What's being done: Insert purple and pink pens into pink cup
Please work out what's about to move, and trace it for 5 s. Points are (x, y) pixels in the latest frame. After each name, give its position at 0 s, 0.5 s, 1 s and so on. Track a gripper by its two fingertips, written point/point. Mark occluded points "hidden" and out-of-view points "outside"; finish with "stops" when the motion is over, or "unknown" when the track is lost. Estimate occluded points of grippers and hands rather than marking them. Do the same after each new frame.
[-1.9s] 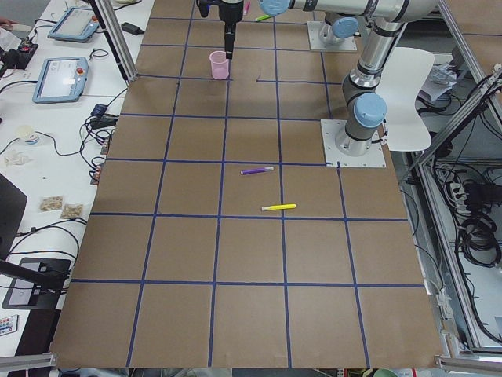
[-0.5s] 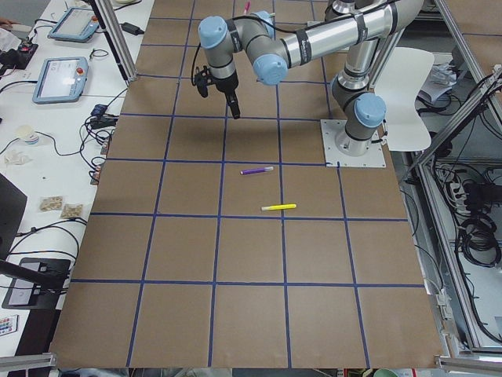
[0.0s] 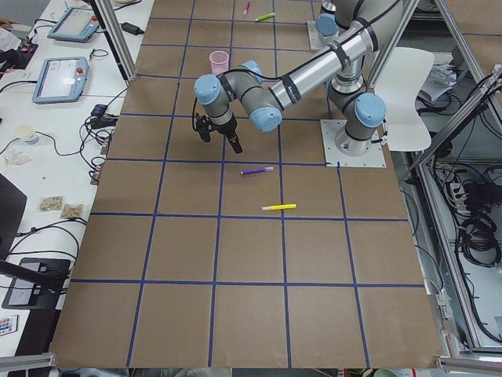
purple pen: (257, 170) (257, 170) (257, 170) (257, 170) (257, 170) (257, 170) (257, 170) (256, 169) (254, 167) (252, 166) (249, 164)
robot's left gripper: (240, 152)/(233, 135) (245, 166)/(237, 150) (251, 175)/(243, 159) (251, 178)/(245, 162) (251, 179)/(246, 165) (250, 177)/(247, 168) (250, 176)/(247, 169) (249, 174)/(248, 171) (245, 171)/(244, 168) (243, 170)/(242, 167) (241, 169)/(240, 165)
robot's right gripper: outside outside outside outside outside (254, 0)/outside (254, 2)/(241, 1) (252, 3)/(243, 3) stops

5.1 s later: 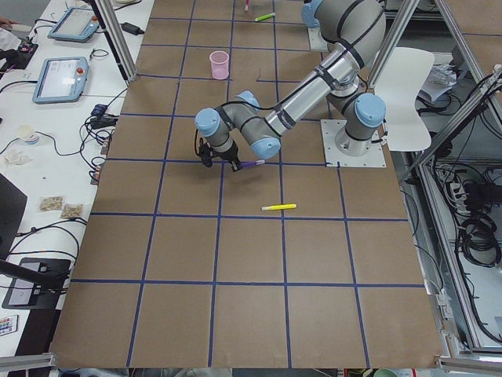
purple pen: (249, 164) (247, 163) (246, 160) (238, 151) (230, 141) (225, 132) (222, 124) (218, 116) (213, 93) (208, 67) (208, 61)
pink pen: (246, 3) hidden hidden hidden (220, 35) hidden hidden hidden hidden (221, 66) (221, 66)
robot's left gripper: (241, 169)/(239, 165) (240, 168)/(239, 165) (237, 165)/(236, 162) (228, 157)/(227, 154) (221, 146)/(220, 142) (216, 131)/(215, 128) (215, 128)/(214, 124) (212, 123)/(212, 120) (202, 94)/(202, 90) (201, 62)/(201, 59) (204, 46)/(204, 43)
robot's right gripper: (249, 0)/(246, 0) outside outside outside (227, 22)/(223, 21) (225, 33)/(222, 32) (227, 37)/(220, 35) (226, 36)/(217, 33) outside outside outside

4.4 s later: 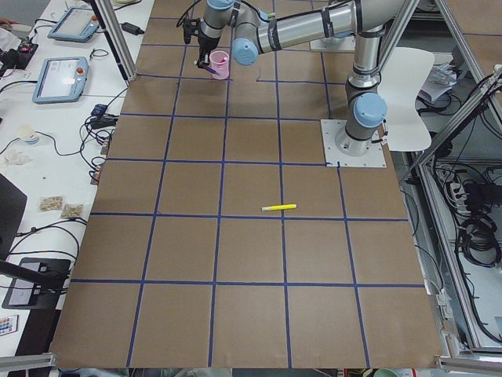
purple pen: (208, 69) (208, 62) (207, 56) (207, 49) (209, 52) (211, 54) (213, 56) (215, 60) (218, 64) stops
robot's left gripper: (200, 69)/(200, 66) (203, 48)/(203, 45) (202, 45)/(203, 43) (199, 45)/(199, 43) (201, 46)/(202, 43) (203, 50)/(204, 47) (204, 51)/(205, 49) (205, 54)/(206, 50) (203, 57)/(206, 45) (201, 70)/(203, 55) (218, 73)/(219, 58)

